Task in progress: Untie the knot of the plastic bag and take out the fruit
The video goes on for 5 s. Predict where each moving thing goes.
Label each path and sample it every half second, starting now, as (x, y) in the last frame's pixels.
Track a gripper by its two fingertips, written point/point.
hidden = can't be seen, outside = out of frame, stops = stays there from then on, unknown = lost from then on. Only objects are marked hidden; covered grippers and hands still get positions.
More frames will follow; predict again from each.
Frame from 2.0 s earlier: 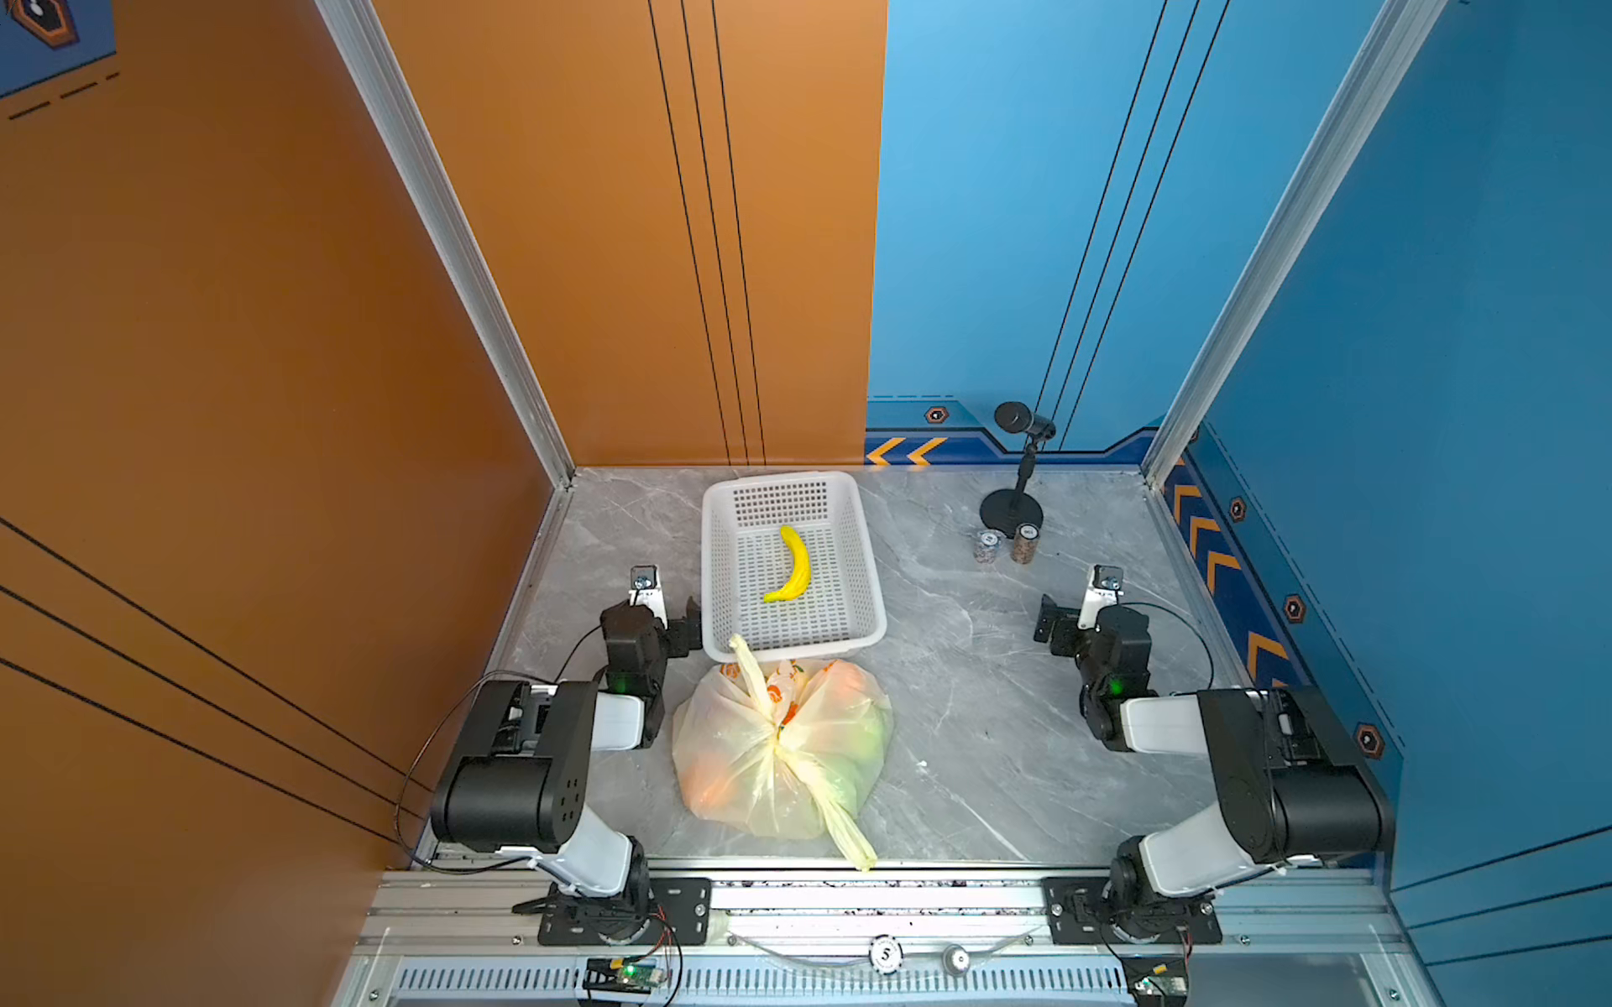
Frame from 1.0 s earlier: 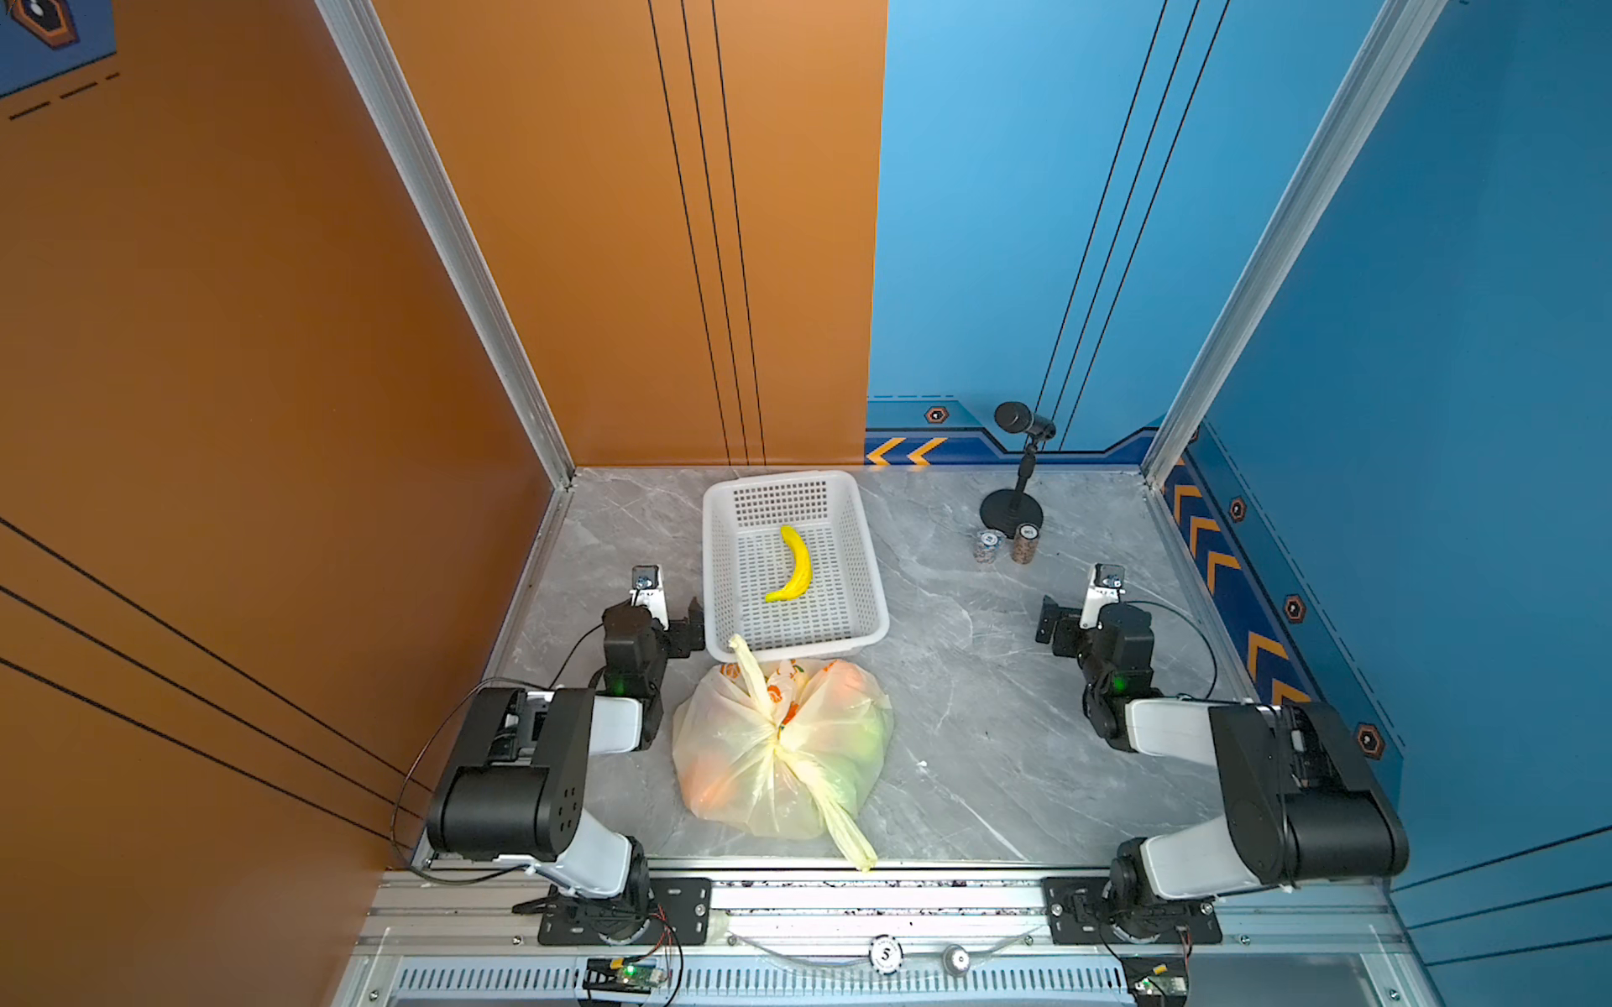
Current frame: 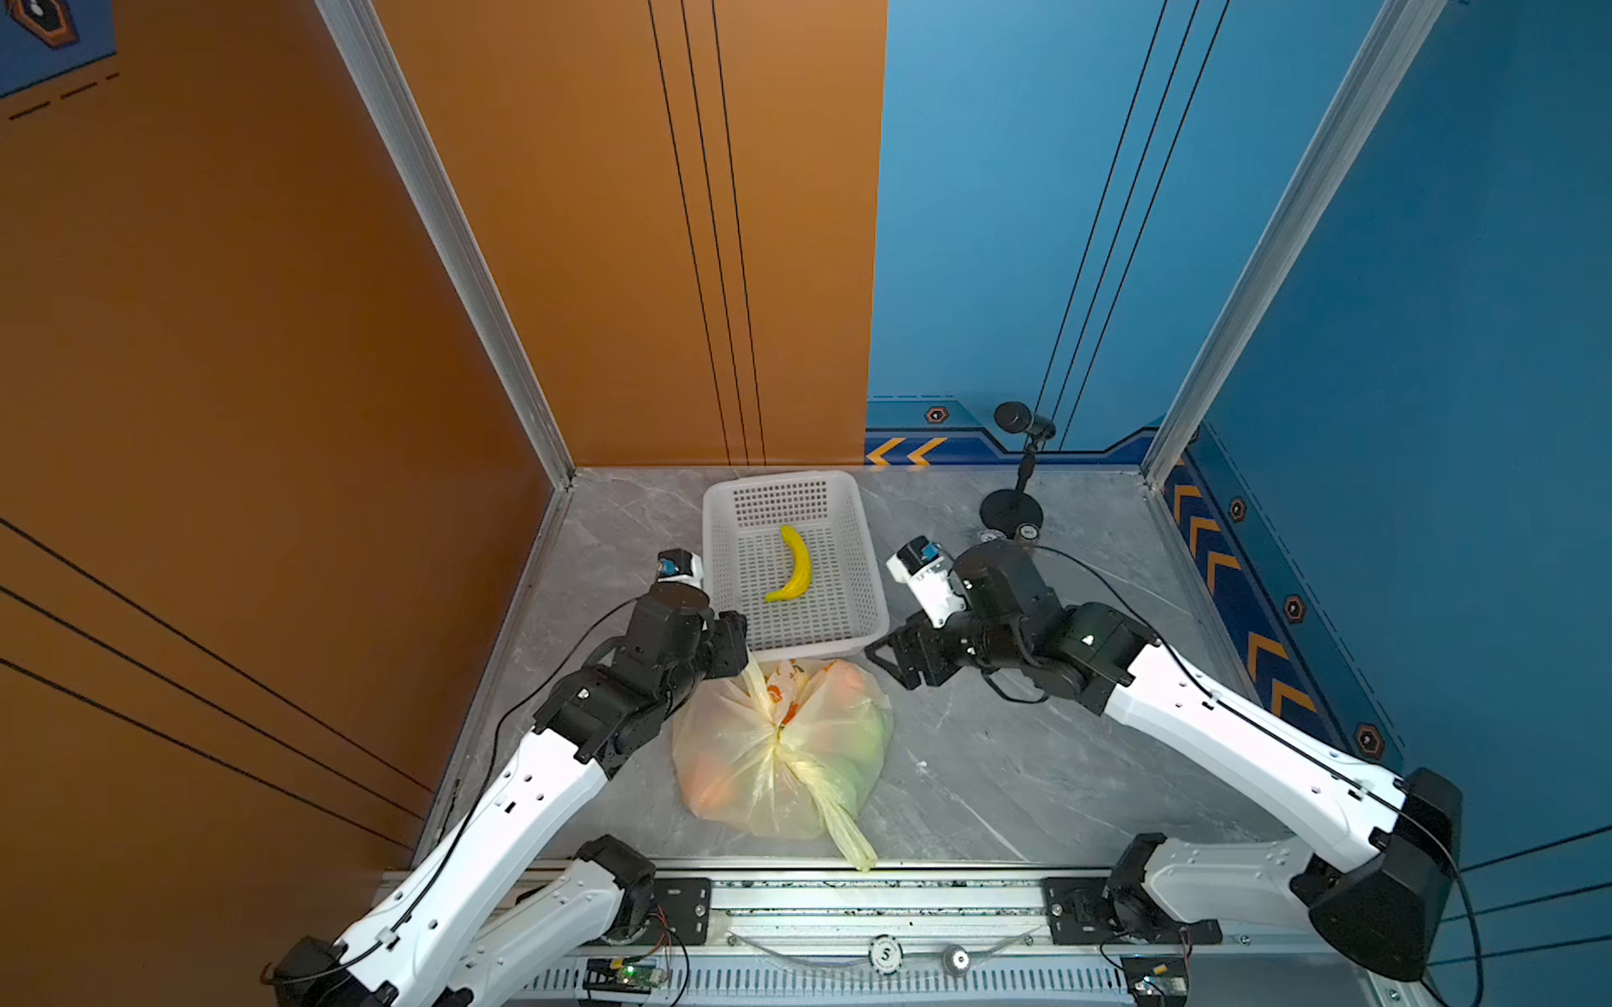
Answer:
green fruit: (856, 743) (856, 749) (856, 757) (854, 761) (853, 764) (852, 767) (851, 768) (849, 774) stops
robot's left gripper: (706, 626)/(745, 620) (736, 725)/(767, 722) (715, 744)/(758, 740) (734, 748)/(755, 746) (728, 740)/(729, 740) (703, 738)/(705, 738) (707, 708)/(748, 705) (730, 709)/(786, 722) (741, 730)/(762, 732) (734, 721)/(741, 721) (704, 713)/(713, 712)
robot's right gripper: (869, 651)/(908, 624) (803, 750)/(836, 716) (791, 762)/(812, 741) (789, 755)/(796, 749) (806, 743)/(808, 742) (826, 726)/(828, 725) (801, 713)/(821, 701) (791, 717)/(813, 705) (801, 720)/(805, 718) (827, 710)/(829, 709) (864, 698)/(866, 697)

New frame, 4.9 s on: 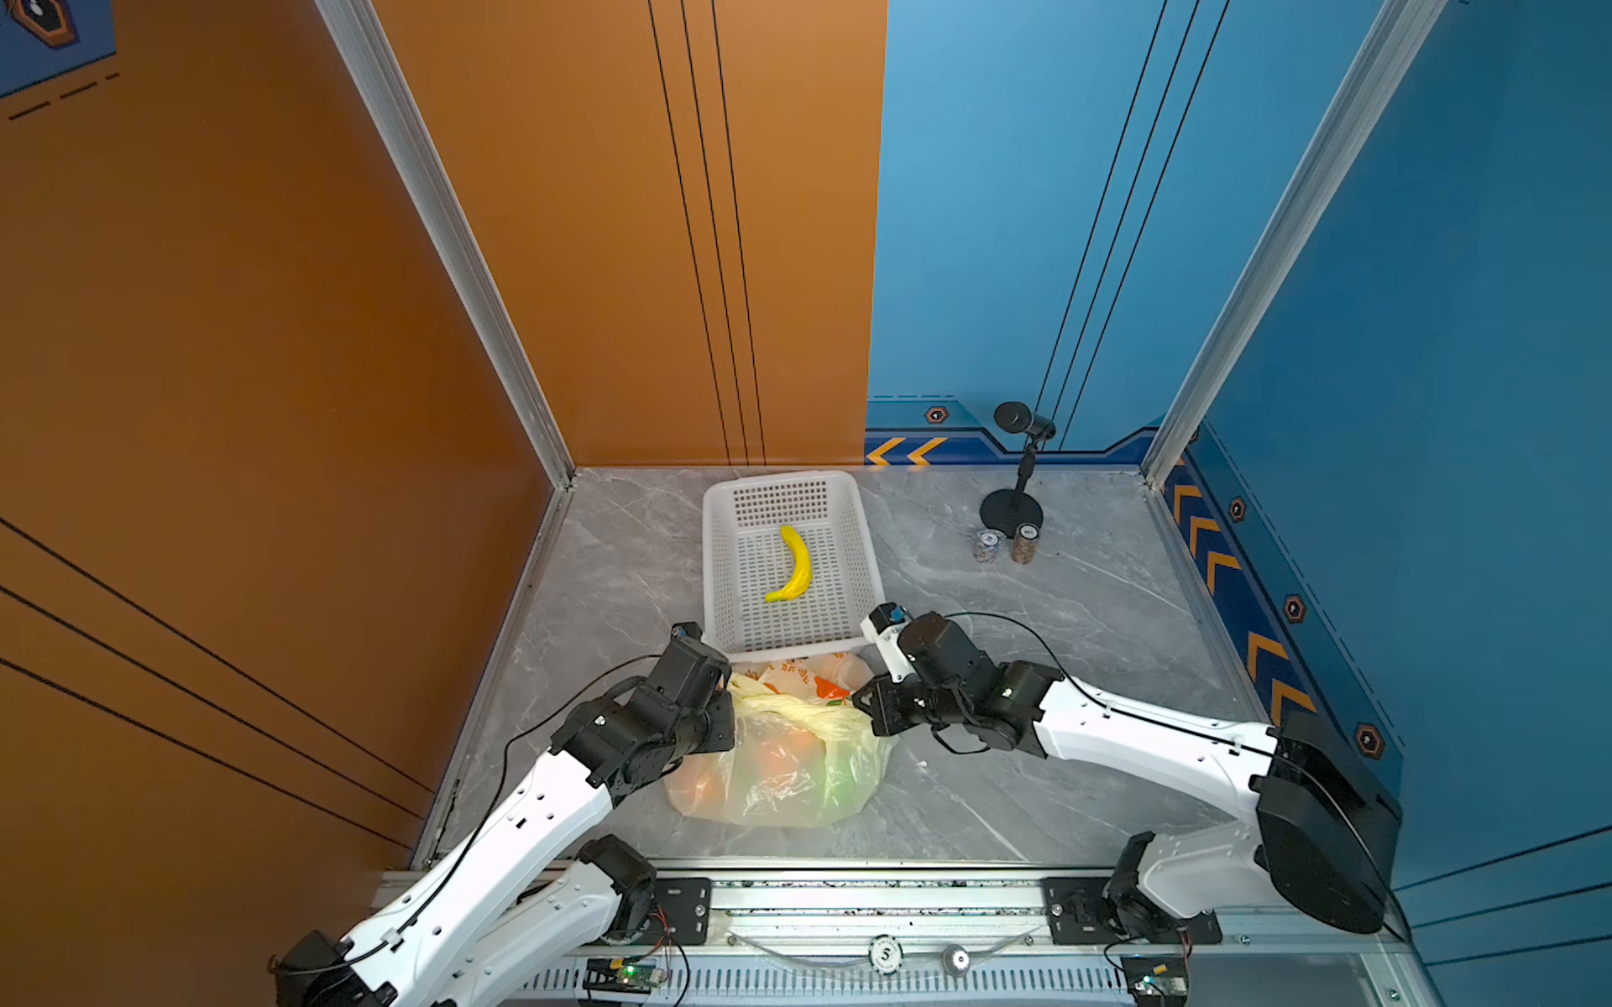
translucent yellow plastic bag: (778, 743) (781, 738) (780, 738) (779, 738) (778, 728) (778, 715) (778, 702) (780, 708) (782, 717) stops
small orange: (695, 780) (693, 780) (693, 781) (695, 783) (700, 773) (706, 760) stops
green fruit: (841, 783) (841, 783) (841, 783) (841, 783) (836, 784) (829, 786) (822, 788) (818, 791) stops
robot's left gripper: (710, 714)/(718, 713) (681, 711)/(706, 707) (717, 648)/(766, 666) (768, 657)/(810, 712) (743, 652)/(765, 672) (715, 632)/(716, 632) (703, 536)/(704, 536) (685, 545)/(719, 546) (655, 610)/(690, 600) (676, 707)/(721, 685) (709, 722)/(770, 697)
robot's right gripper: (855, 700)/(857, 699) (882, 695)/(892, 693) (841, 673)/(867, 659) (803, 698)/(830, 682) (822, 696)/(832, 690) (869, 675)/(871, 674) (867, 739)/(869, 737) (853, 738)/(870, 713) (825, 620)/(855, 602) (791, 630)/(827, 609) (772, 688)/(805, 654)

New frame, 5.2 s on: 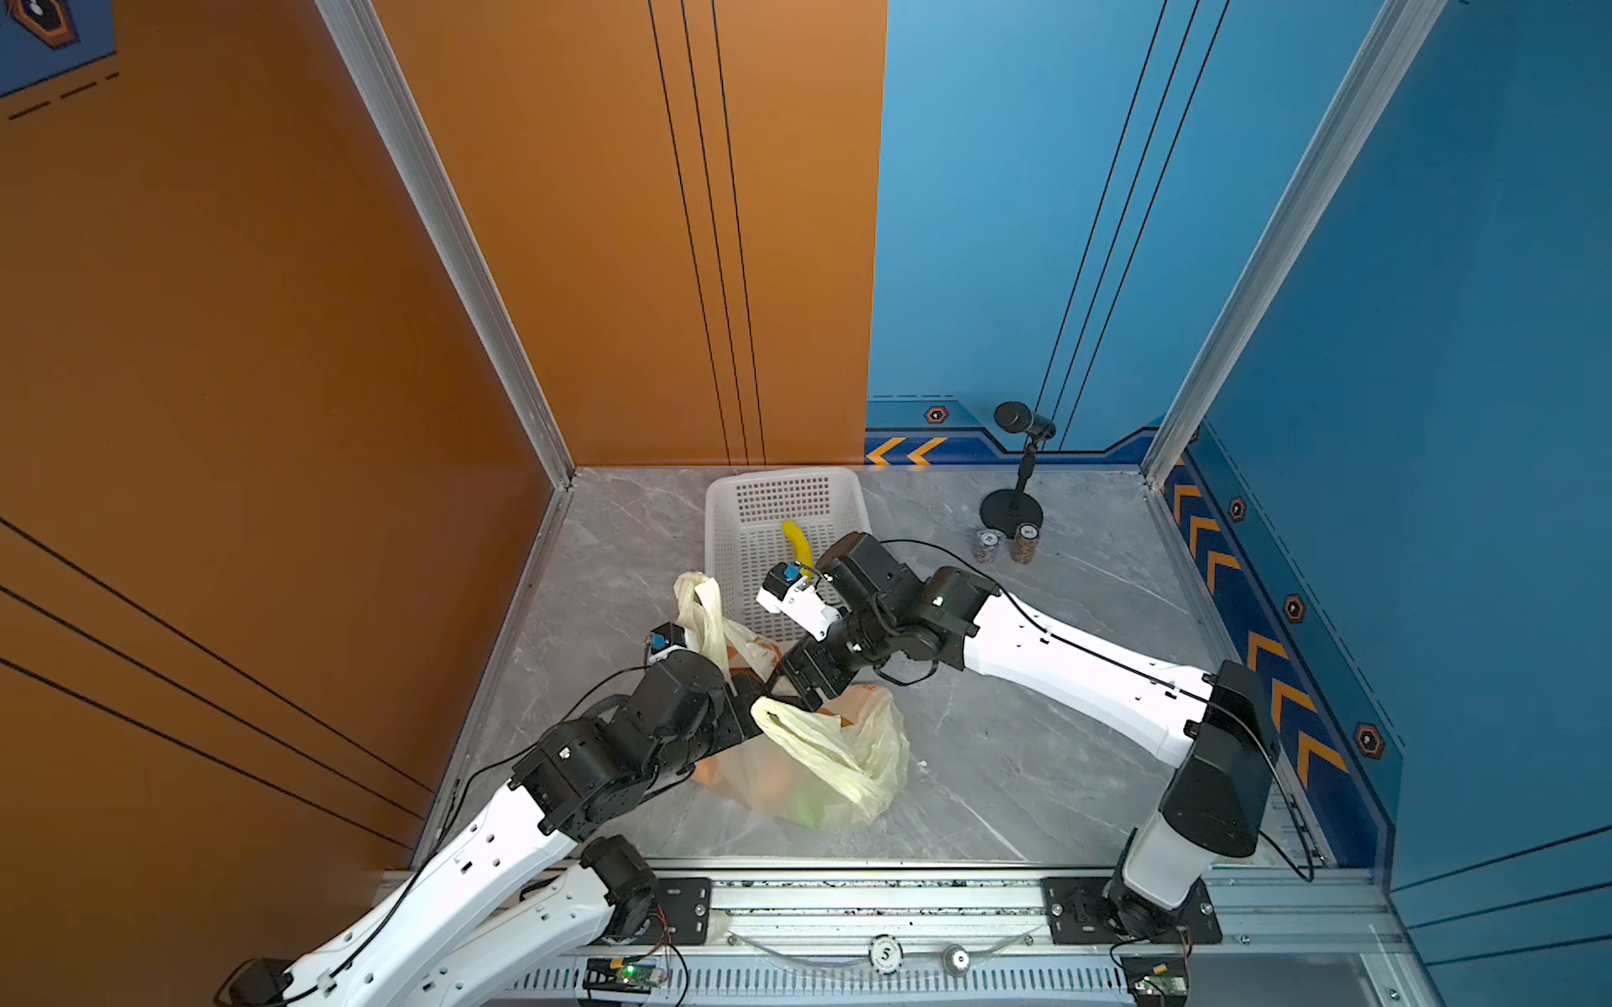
translucent yellow plastic bag: (788, 723) (788, 725) (791, 720) (820, 715) (844, 713) (844, 715) (844, 716) (844, 720) (844, 729) stops
pink dragon fruit: (748, 692) (748, 695) (753, 695) (784, 694) (811, 692) (812, 693) (813, 694) (814, 695) (816, 697) (818, 686) (821, 684)
round yellow fruit: (801, 707) (801, 702) (814, 692) (850, 692) (879, 695) (879, 695) (879, 695) (879, 695) hidden (871, 705) (867, 719)
small orange: (708, 755) (708, 755) (713, 723) (738, 709) (761, 697) (762, 698) (763, 699) (764, 700) stops
large orange: (771, 765) (771, 765) (786, 748) (811, 744) (834, 740) (834, 740) (834, 740) (834, 741) (836, 743) (848, 745) (849, 749)
green fruit: (811, 798) (811, 798) (821, 798) (848, 807) (871, 816) (871, 816) (871, 816) (871, 816) (871, 816) (855, 809) (845, 803)
robot's left gripper: (712, 717)/(769, 693) (720, 711)/(730, 707) (682, 705)/(684, 705) (688, 699)/(691, 698) (679, 654)/(723, 657) (779, 664)/(803, 698) (808, 644)/(833, 671) (784, 630)/(826, 661) (803, 661)/(822, 675) (803, 606)/(805, 606) (805, 570)/(806, 570)
robot's right gripper: (766, 696)/(798, 662) (783, 675)/(788, 670) (868, 640)/(870, 639) (962, 622)/(964, 622) (943, 607)/(975, 609) (874, 615)/(908, 605) (850, 637)/(883, 627) (864, 665)/(903, 650) (845, 707)/(871, 693) (887, 741)/(889, 740) (901, 840)/(915, 828)

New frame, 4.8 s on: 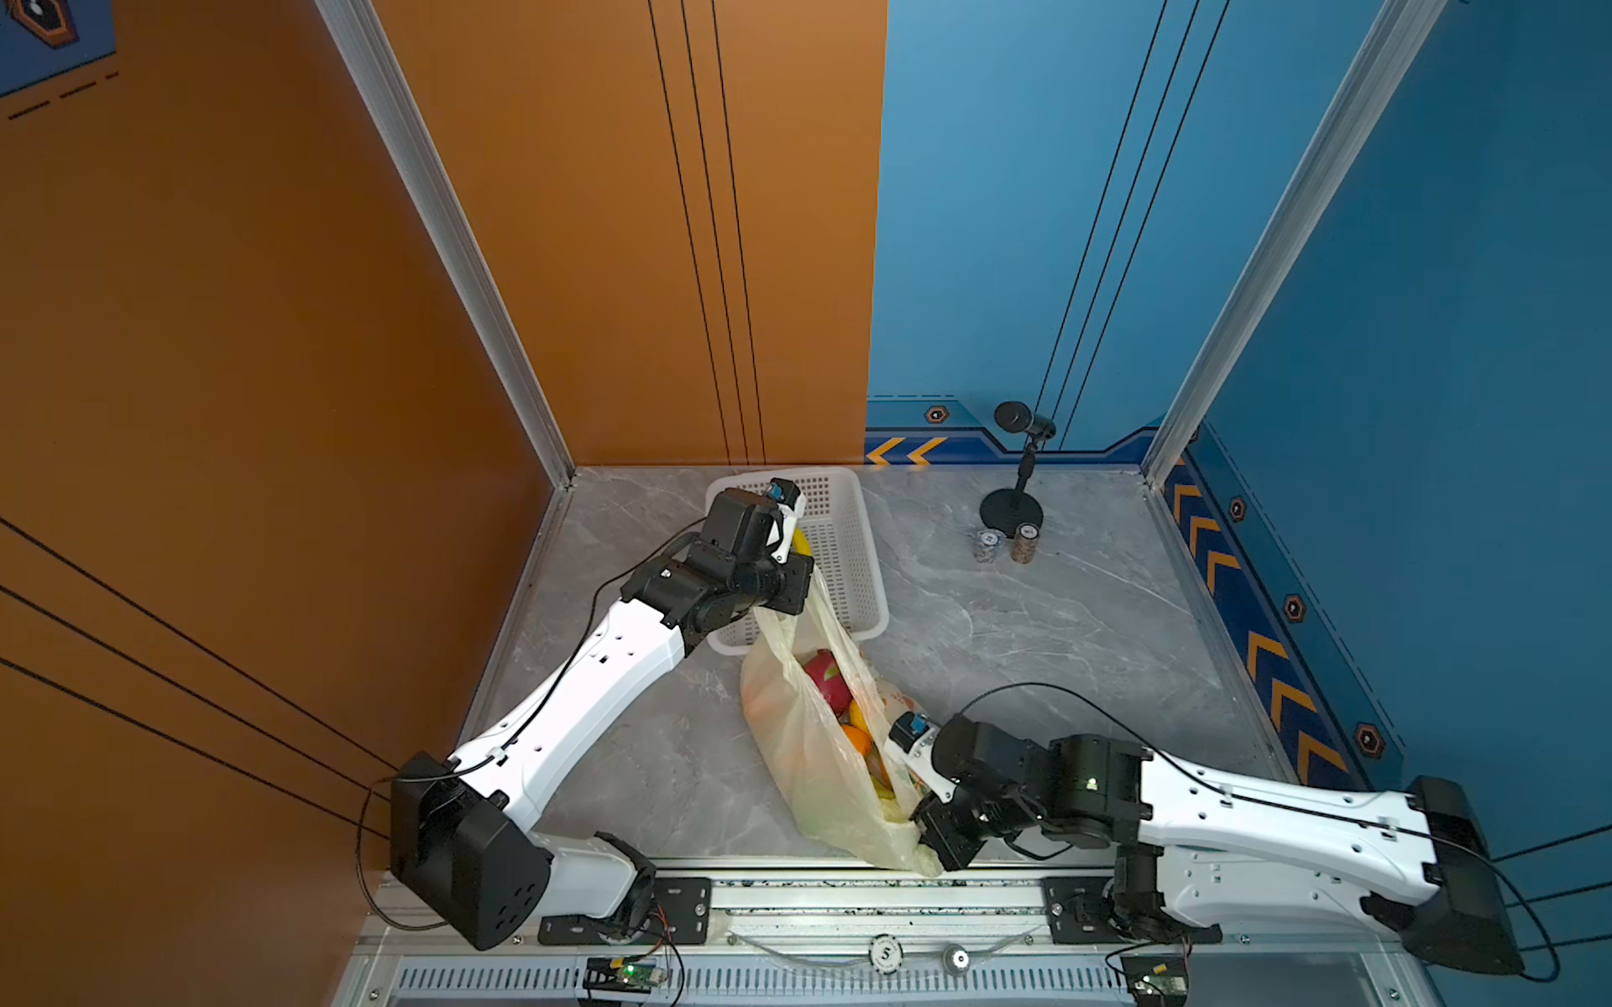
pink dragon fruit: (824, 682) (815, 689) (814, 692) (814, 698) (816, 692) (813, 693) (807, 694) (798, 693) (792, 693) (801, 694) (814, 679)
large orange: (851, 748) (845, 752) (844, 753) (811, 749) (803, 750) (802, 752) (799, 752) stops
robot's left gripper: (802, 569)/(803, 570) (778, 567)/(806, 572) (790, 641)/(811, 643) (771, 760)/(795, 763) (780, 709)/(810, 715) (749, 685)/(778, 688) (732, 686)/(771, 700) (709, 678)/(765, 693) (700, 668)/(764, 676) (696, 660)/(756, 662) (690, 658)/(753, 658)
robot's right gripper: (906, 834)/(910, 830) (868, 775)/(901, 749) (838, 706)/(881, 686) (905, 707)/(951, 687) (859, 685)/(903, 662) (797, 716)/(839, 702) (781, 683)/(845, 680) (783, 669)/(844, 670) (786, 666)/(818, 667) (790, 675)/(823, 673) (802, 684)/(835, 677)

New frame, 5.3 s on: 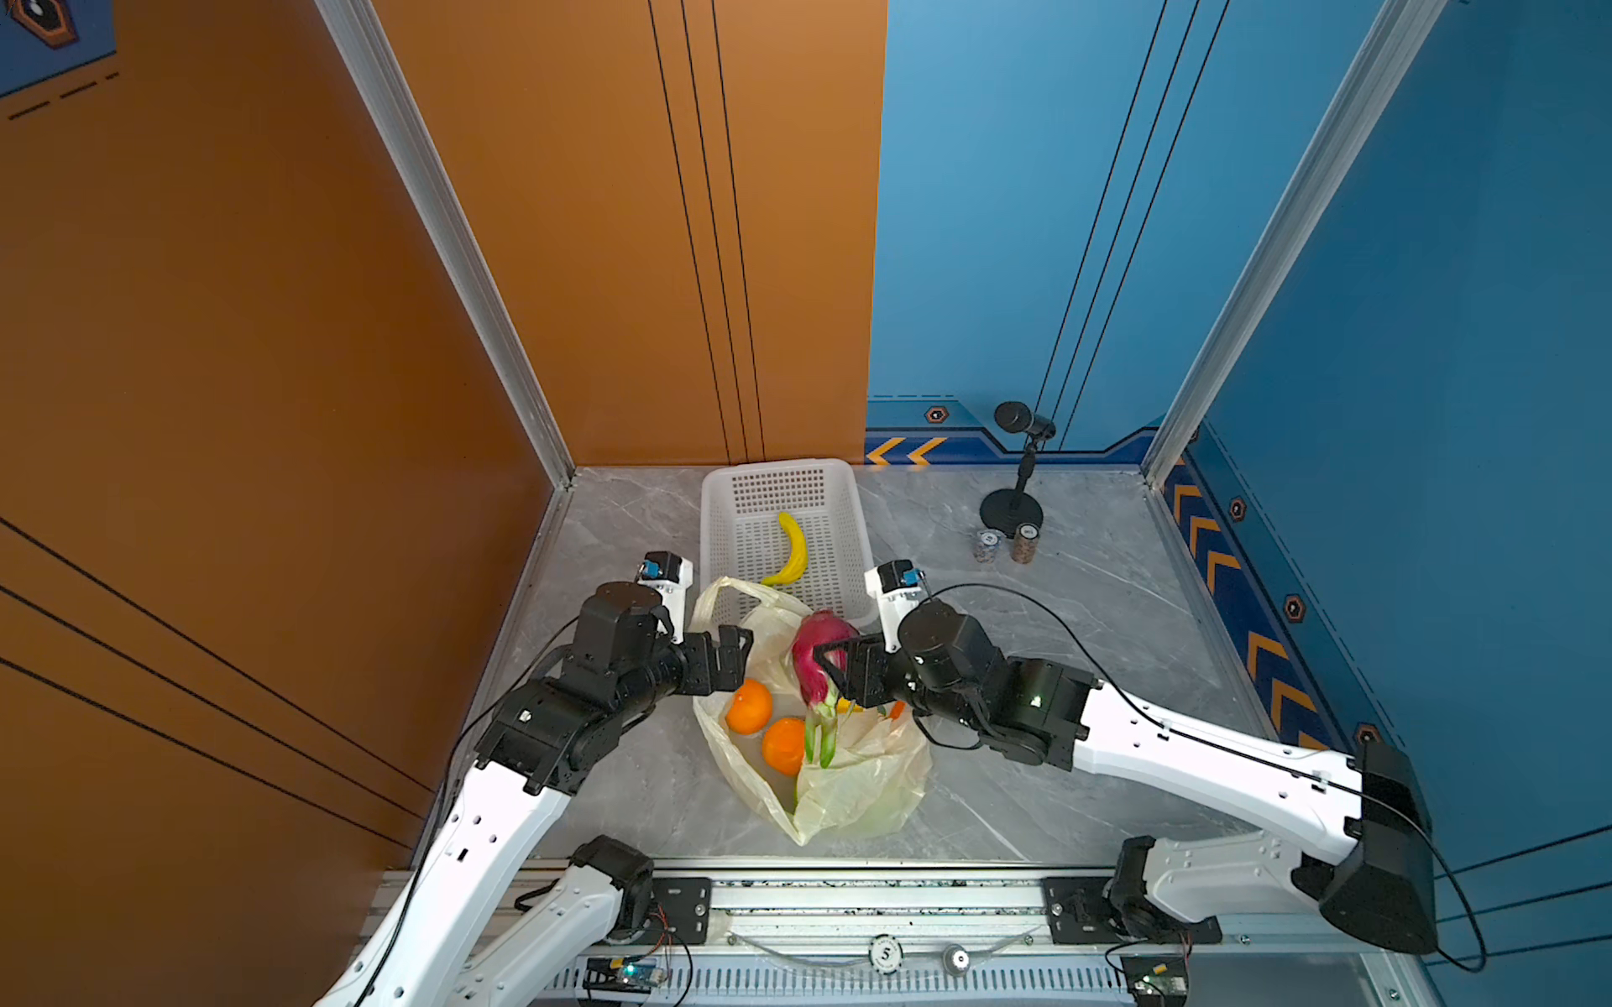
pink dragon fruit: (821, 670) (828, 614) (822, 585) (811, 579) (783, 535) (763, 516) (753, 517) (754, 532) (758, 539) (762, 534) (766, 529)
robot's left gripper: (683, 636)/(750, 637) (659, 571)/(730, 560) (754, 556)/(812, 539) (790, 561)/(839, 542) (763, 526)/(805, 508) (721, 482)/(764, 462) (729, 491)/(769, 474) (733, 524)/(772, 511) (735, 528)/(782, 514) (729, 509)/(780, 494) (715, 486)/(775, 471)
robot's right gripper: (819, 651)/(850, 645) (828, 597)/(858, 589) (819, 575)/(846, 555) (808, 568)/(833, 544) (807, 571)/(854, 526) (831, 560)/(882, 523) (816, 572)/(871, 541) (812, 570)/(869, 544) (816, 572)/(873, 551) (823, 568)/(881, 547) (845, 581)/(903, 559)

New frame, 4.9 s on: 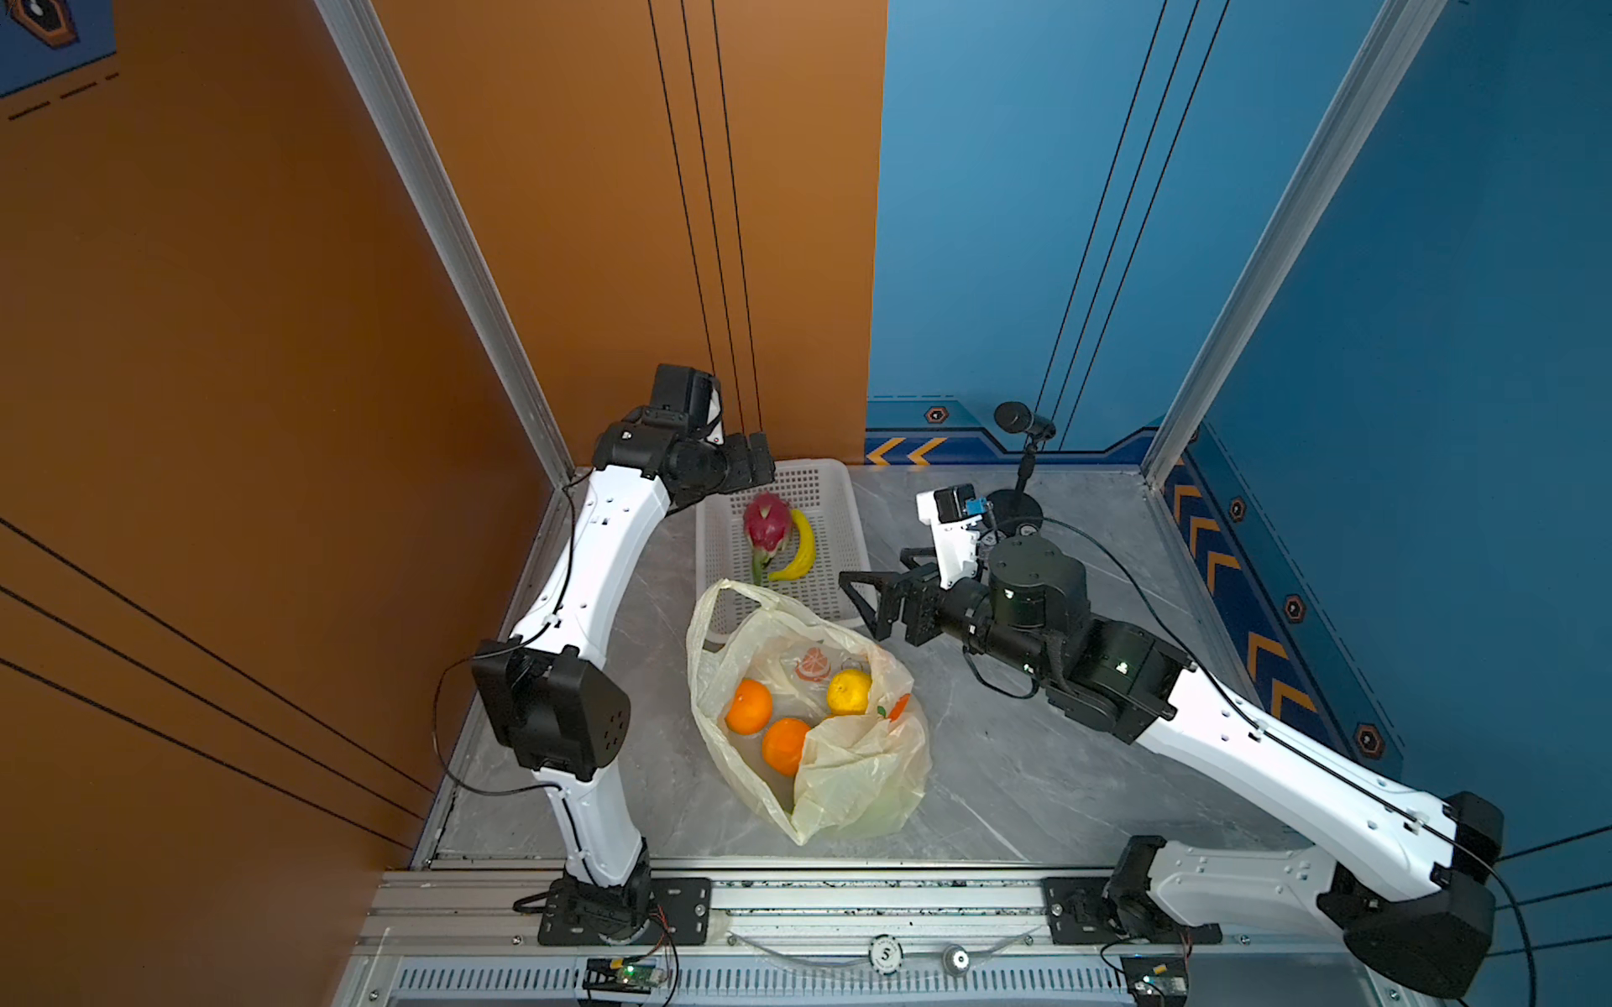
small orange: (748, 707) (748, 709) (757, 717) (790, 740) (774, 728) (756, 714) stops
large orange: (788, 745) (788, 745) (797, 744) (831, 739) (812, 738) (790, 738) stops
robot's left gripper: (715, 482)/(774, 466) (706, 554)/(771, 545) (735, 661)/(792, 670) (740, 783)/(791, 794) (754, 760)/(805, 769) (748, 747)/(798, 756) (746, 738)/(796, 744) (735, 723)/(788, 726) (730, 694)/(783, 691) (740, 669)/(794, 665) (761, 642)/(812, 646)
robot's right gripper: (843, 577)/(900, 555) (851, 628)/(903, 605) (828, 708)/(862, 689) (862, 782)/(895, 757) (813, 725)/(853, 703) (817, 687)/(865, 668) (819, 700)/(868, 679) (827, 700)/(858, 686) (823, 689)/(857, 676) (801, 695)/(832, 681) (835, 646)/(864, 641)

